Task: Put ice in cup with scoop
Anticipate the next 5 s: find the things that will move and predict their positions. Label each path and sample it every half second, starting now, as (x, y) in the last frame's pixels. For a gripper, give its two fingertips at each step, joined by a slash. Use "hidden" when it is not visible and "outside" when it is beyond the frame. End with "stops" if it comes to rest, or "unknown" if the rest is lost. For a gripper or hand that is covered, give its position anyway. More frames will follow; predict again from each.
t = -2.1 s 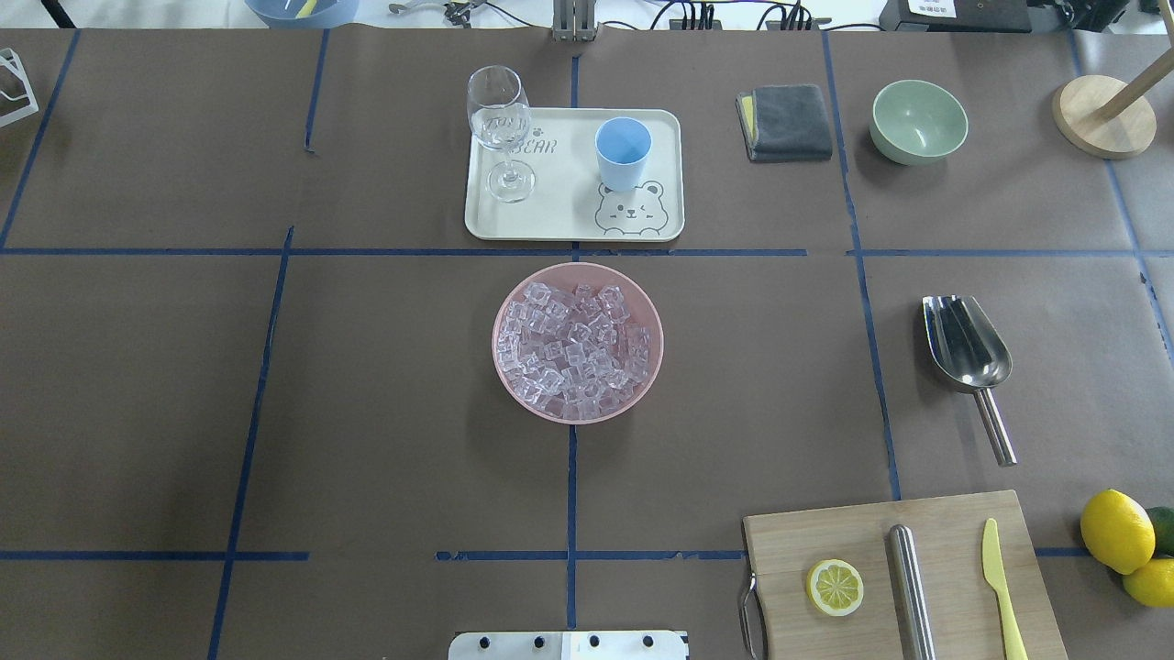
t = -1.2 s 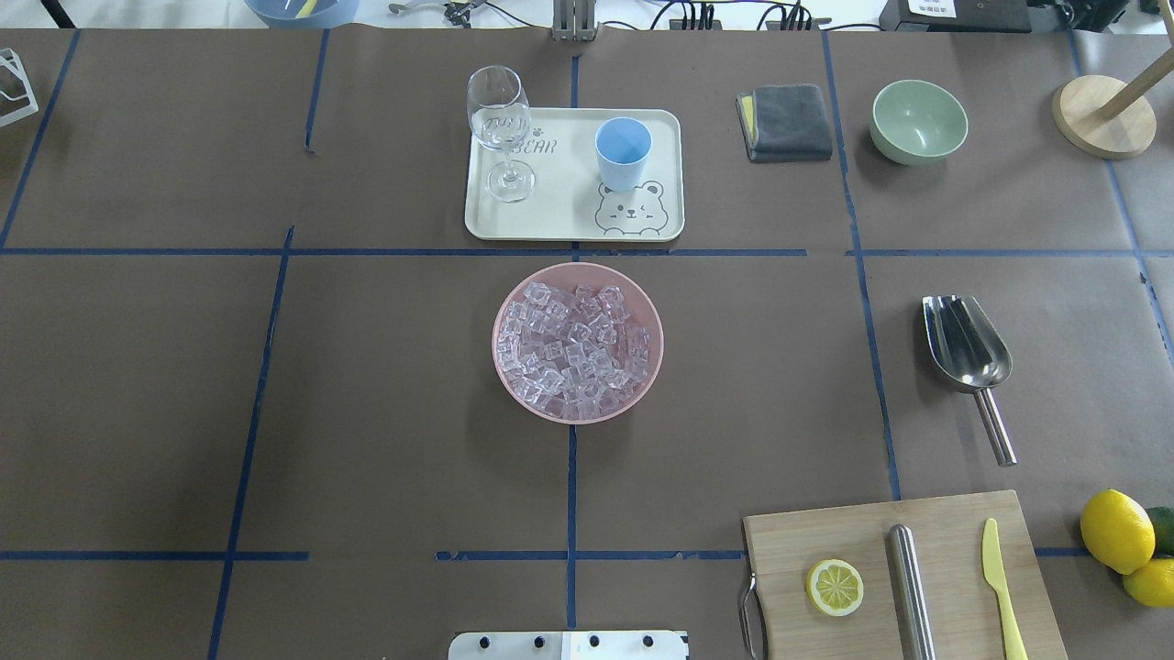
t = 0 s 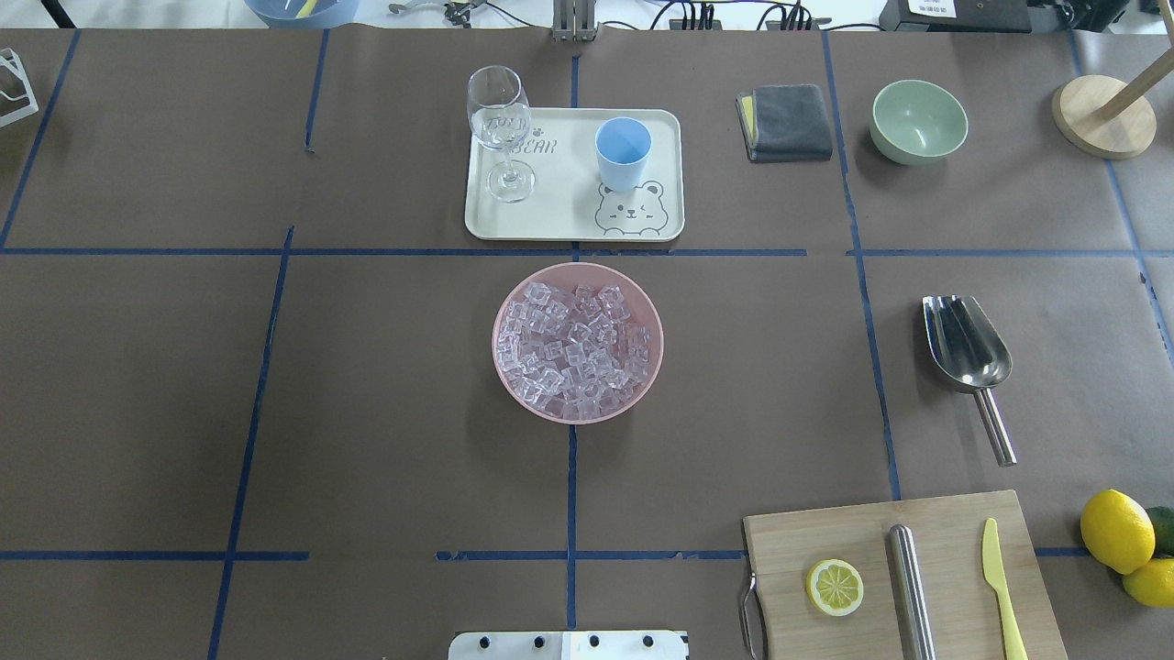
robot's left gripper: outside outside (158, 179)/(177, 241) (345, 275)/(346, 339) (463, 328)/(466, 394) (487, 342)/(489, 408) stops
robot's right gripper: outside outside outside outside (1159, 243)/outside (1071, 263)/(1142, 253) (998, 334)/(1070, 331) (972, 401)/(1041, 399) (961, 433)/(1022, 428) (961, 446)/(1017, 440) (966, 450)/(1011, 446)

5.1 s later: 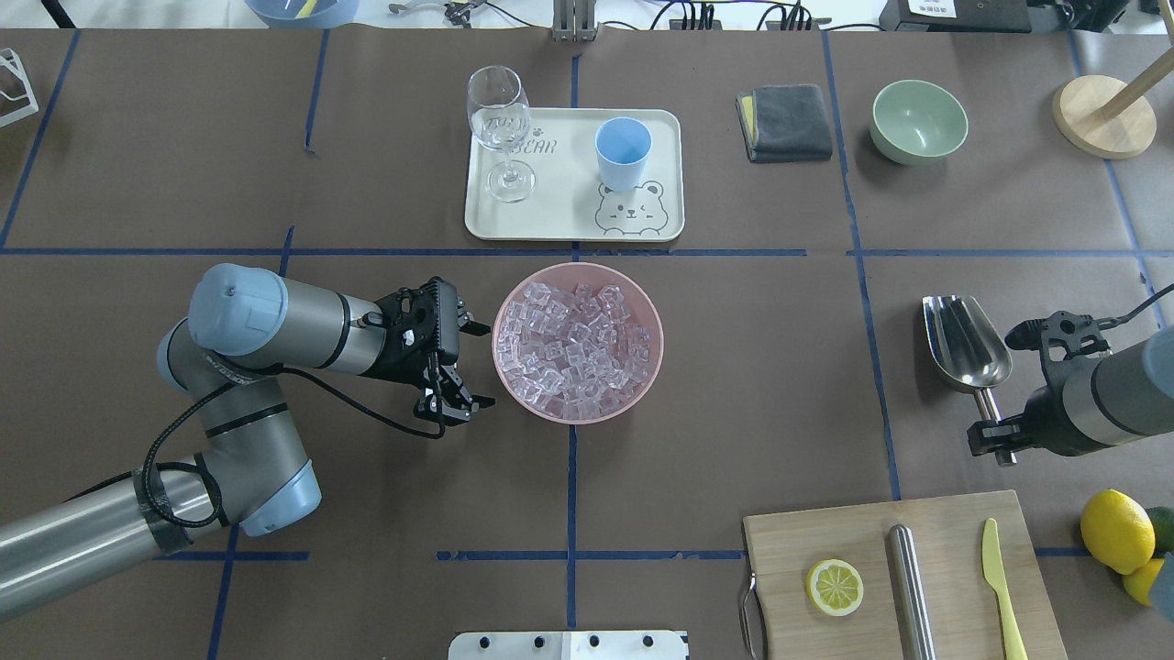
metal scoop: (969, 358) (965, 356) (934, 347) (899, 337) (851, 321) (784, 294) (738, 312) (699, 344) (671, 359) (652, 358) (638, 358)
robot's right gripper: (968, 450)/(1008, 446) (976, 449)/(993, 448) (970, 435)/(986, 433) (946, 432)/(959, 425) (941, 390)/(950, 376) (890, 346)/(899, 330) (842, 371)/(851, 352) (802, 390)/(811, 370) (782, 399)/(790, 379) (763, 395)/(771, 375) (759, 397)/(767, 377)

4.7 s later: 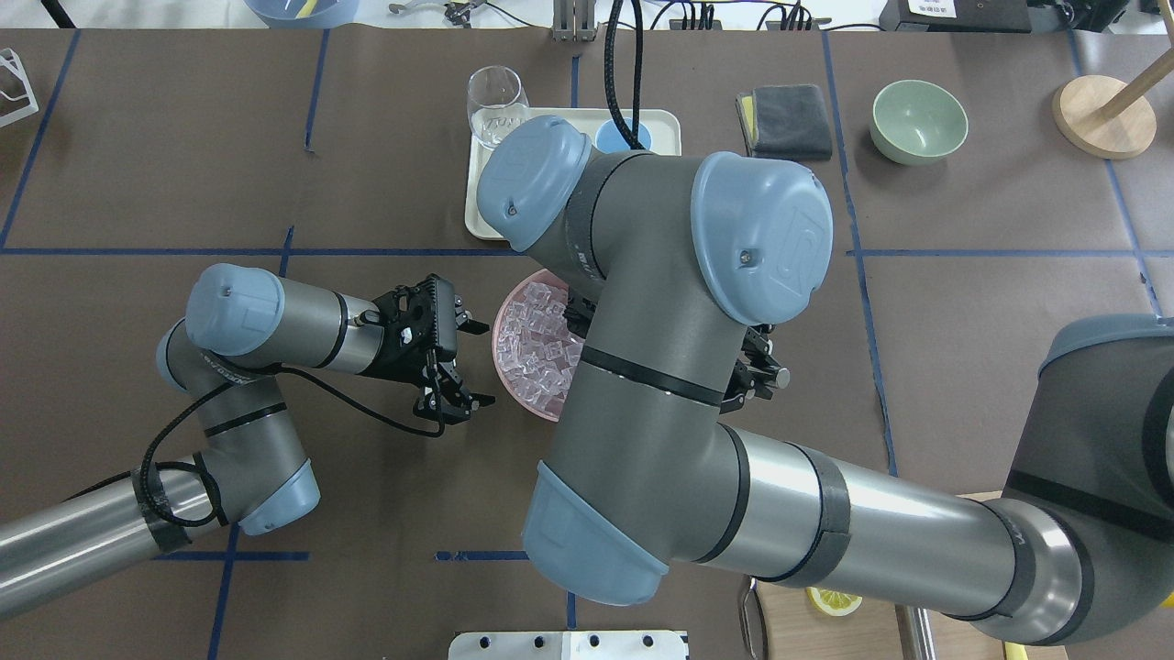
metal scoop: (646, 358) (634, 359) (624, 359) (608, 357) (594, 356) (594, 366) (593, 362) (590, 353) (583, 338) (587, 309) (609, 258)
robot's right gripper: (763, 395)/(771, 375) (751, 400)/(759, 380) (738, 413)/(746, 393) (716, 408)/(723, 389) (693, 401)/(700, 383) (705, 404)/(711, 386) (708, 407)/(715, 390) (694, 404)/(702, 388) (683, 398)/(692, 381) (679, 391)/(688, 374) (702, 350)/(714, 335)

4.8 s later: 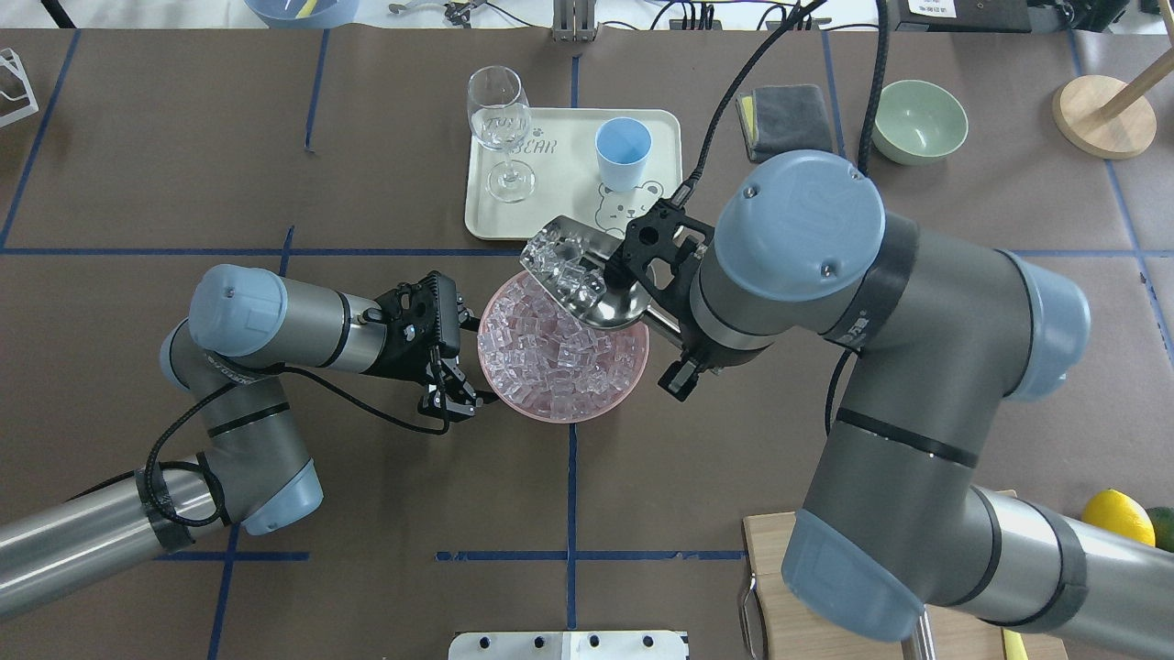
metal scoop: (596, 282) (632, 216) (668, 149) (680, 137) (682, 141) hidden hidden hidden hidden hidden (810, 99)
robot's right gripper: (685, 372)/(697, 356) (725, 299)/(739, 286) (727, 221)/(742, 210) (737, 215)/(751, 204) (753, 210)/(766, 197) (760, 195)/(772, 180) (768, 187)/(779, 171) (771, 185)/(781, 169) (770, 184)/(781, 168) (782, 172)/(795, 158) (861, 169)/(879, 160)

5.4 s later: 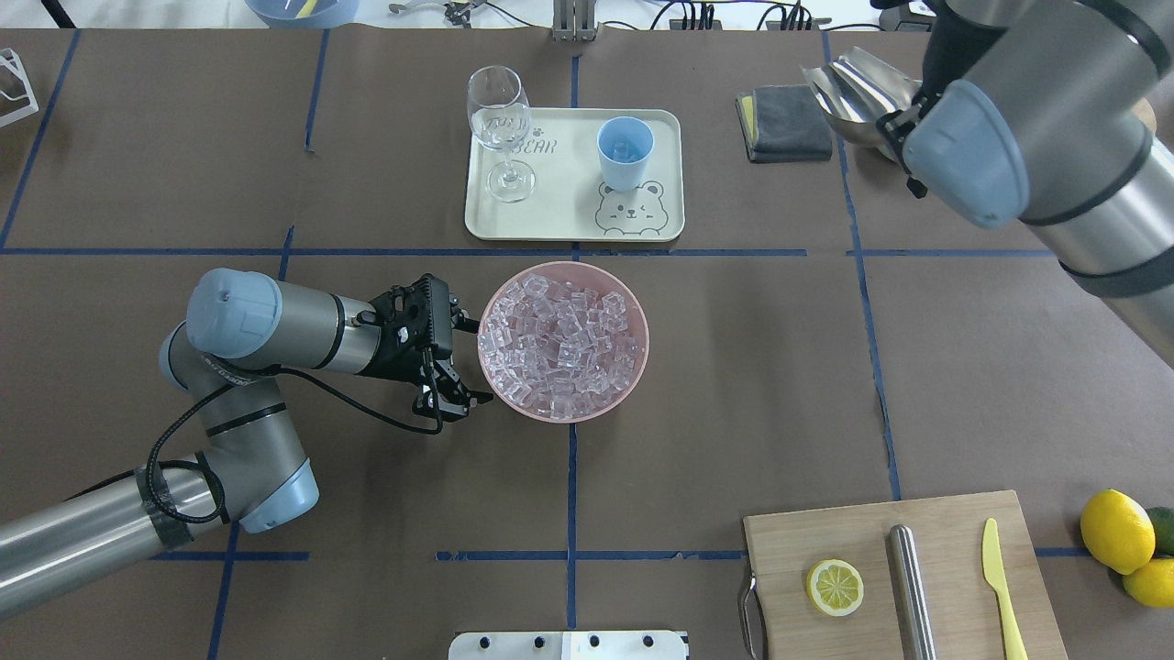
metal scoop: (875, 106) (955, 196) (954, 266) (943, 334) (941, 342) (937, 350) stops
robot's left gripper: (479, 333)/(485, 397) (480, 334)/(486, 398) (482, 333)/(488, 397) (481, 333)/(487, 398) (482, 333)/(487, 397) (482, 333)/(487, 397) (481, 333)/(487, 397) (480, 332)/(486, 396) (477, 329)/(483, 393) (404, 248)/(422, 310) (224, 133)/(254, 191)
robot's right gripper: (919, 199)/(939, 192) (984, 283)/(1006, 280) (955, 374)/(973, 374) (941, 423)/(958, 423) (940, 442)/(957, 442) (927, 445)/(952, 445) (899, 403)/(970, 404) (1000, 314)/(1072, 302) outside outside outside

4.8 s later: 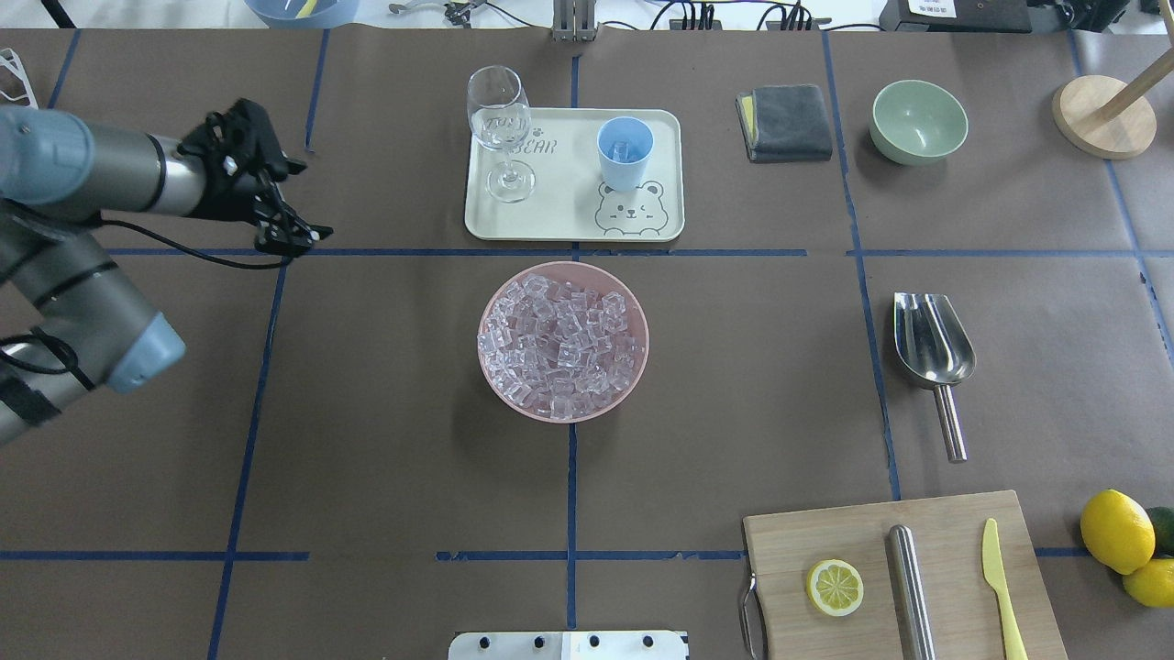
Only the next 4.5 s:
robot's left gripper: (305, 176)/(328, 236) (39, 71)/(87, 122) outside outside outside outside outside stops

